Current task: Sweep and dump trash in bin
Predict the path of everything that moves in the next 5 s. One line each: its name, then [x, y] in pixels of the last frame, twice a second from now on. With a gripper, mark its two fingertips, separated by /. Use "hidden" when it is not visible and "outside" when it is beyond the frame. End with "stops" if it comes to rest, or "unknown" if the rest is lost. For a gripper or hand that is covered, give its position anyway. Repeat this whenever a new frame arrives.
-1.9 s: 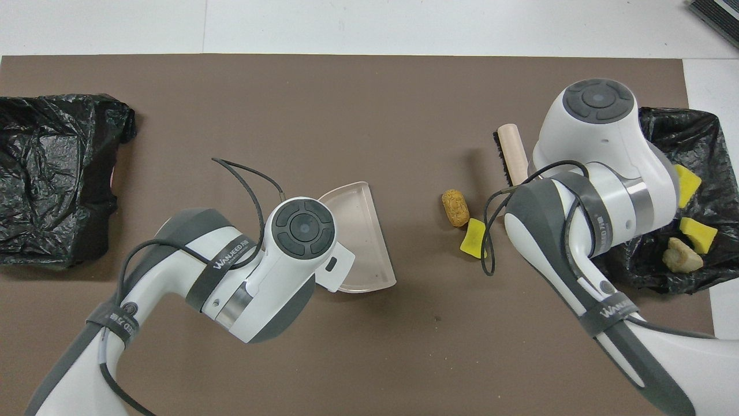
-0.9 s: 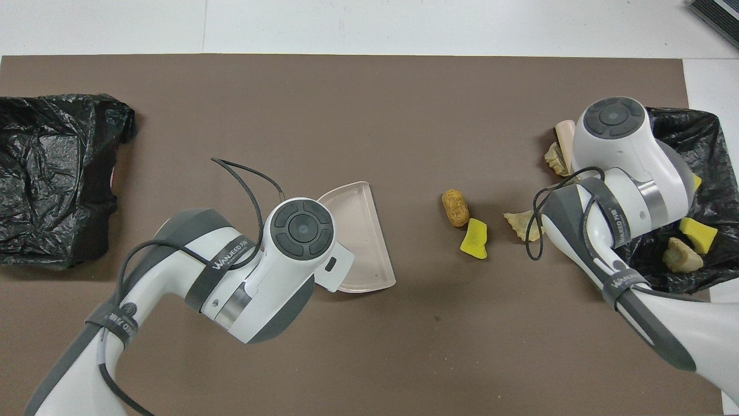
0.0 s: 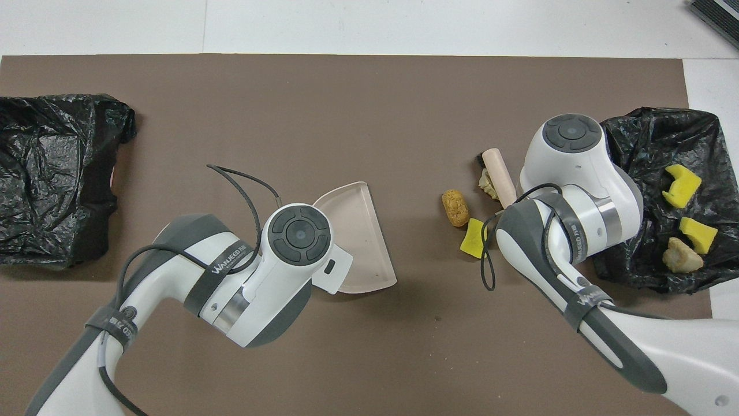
beige dustpan: [342, 240] [342, 240] [342, 240] [342, 240] [342, 240] [341, 243] [338, 247] [337, 248] [335, 249] [330, 252] [316, 247]
beige hand brush: [510, 209] [472, 215] [417, 236] [439, 234] [522, 224] [559, 247] [527, 266] [471, 270] [416, 273] [389, 276] [407, 277]
brown bread nugget: [455, 208] [440, 215] [391, 241] [365, 261] [361, 265] [361, 265] [359, 268] [358, 270] [353, 274] [337, 286] [320, 280]
yellow sponge piece: [473, 238] hidden hidden hidden [469, 239] [469, 239] [464, 241] [428, 252] [383, 262] [349, 267] [337, 262]
pale striped pastry piece: [491, 183] [450, 190] [392, 213] [354, 227] [348, 229] [348, 231] [345, 235] [344, 236] [339, 237] [326, 239] [312, 230]
pale striped pastry piece: hidden hidden [523, 225] hidden [523, 225] [523, 225] [494, 228] [440, 232] [385, 235] [351, 237] [342, 232]
robot's left gripper: [291, 263]/[287, 249] [290, 265]/[286, 250] [290, 266]/[285, 252] [289, 266]/[285, 252] [289, 266]/[285, 252] [289, 267]/[285, 253] [287, 272]/[283, 257] [286, 273]/[282, 259] [286, 274]/[282, 260] [281, 272]/[279, 257] [265, 259]/[264, 244]
robot's right gripper: [529, 229]/[518, 233] [464, 242]/[454, 246] [399, 274]/[389, 278] [437, 264]/[426, 266] [533, 248]/[521, 249] [575, 272]/[563, 272] [545, 293]/[533, 294] [463, 296]/[452, 298] [396, 306]/[384, 307] [396, 309]/[384, 310] [425, 304]/[412, 306]

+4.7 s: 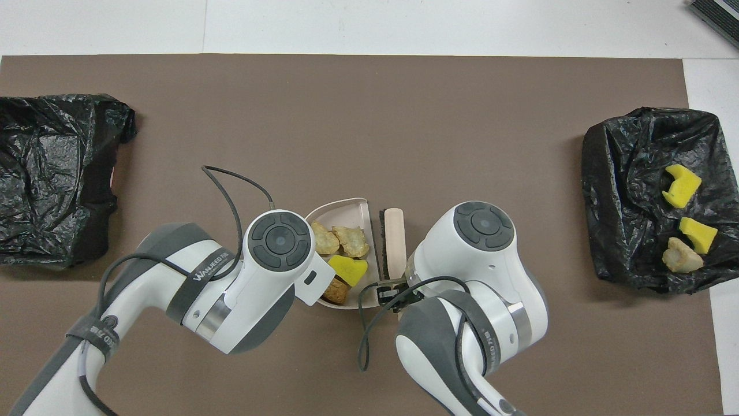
beige dustpan: [329, 254] [311, 244] [215, 216] [122, 201] [37, 179] [3, 168] [2, 163] hidden hidden hidden hidden
beige hand brush: [396, 277] [412, 276] [379, 311] [354, 331] [345, 339] stops
brown bread nugget: [331, 289] [314, 276] [216, 251] [126, 238] [66, 225] hidden [20, 229] [20, 229] [18, 230] [12, 232] [12, 232]
yellow sponge piece: [348, 270] [332, 258] [237, 233] [143, 217] [52, 199] [5, 194] [5, 196] hidden hidden [3, 199] [3, 199]
pale striped pastry piece: [323, 239] [306, 226] [212, 196] [113, 182] [43, 169] hidden [47, 165] stops
pale striped pastry piece: [351, 240] [337, 229] [246, 203] [149, 186] [53, 165] [20, 162] [62, 169] [72, 172] stops
robot's left gripper: [278, 270]/[276, 255] [252, 250]/[251, 234] [158, 225]/[158, 209] [56, 227]/[54, 211] outside outside outside outside outside outside outside
robot's right gripper: [406, 307]/[394, 308] [424, 305]/[412, 307] [390, 337]/[377, 339] [360, 363]/[348, 364] [371, 358]/[339, 361] [401, 330]/[353, 332] [472, 280]/[416, 287] [568, 224]/[509, 236] [658, 201]/[595, 207] [704, 199]/[636, 200] [723, 203]/[658, 198]

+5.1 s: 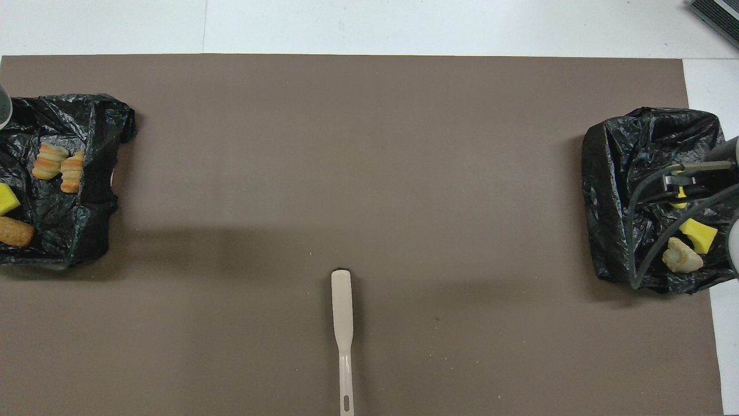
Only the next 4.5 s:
beige dustpan: hidden [162, 156] [253, 147] [321, 148] [339, 154] [344, 160] [345, 164] stops
robot's left gripper: outside [107, 198]/[93, 186] [249, 192]/[234, 187] [316, 188]/[301, 187] [342, 198]/[328, 197] [346, 201]/[322, 199] [338, 186]/[293, 183] [240, 176]/[185, 168] [136, 188]/[68, 181] [101, 203]/[31, 192]

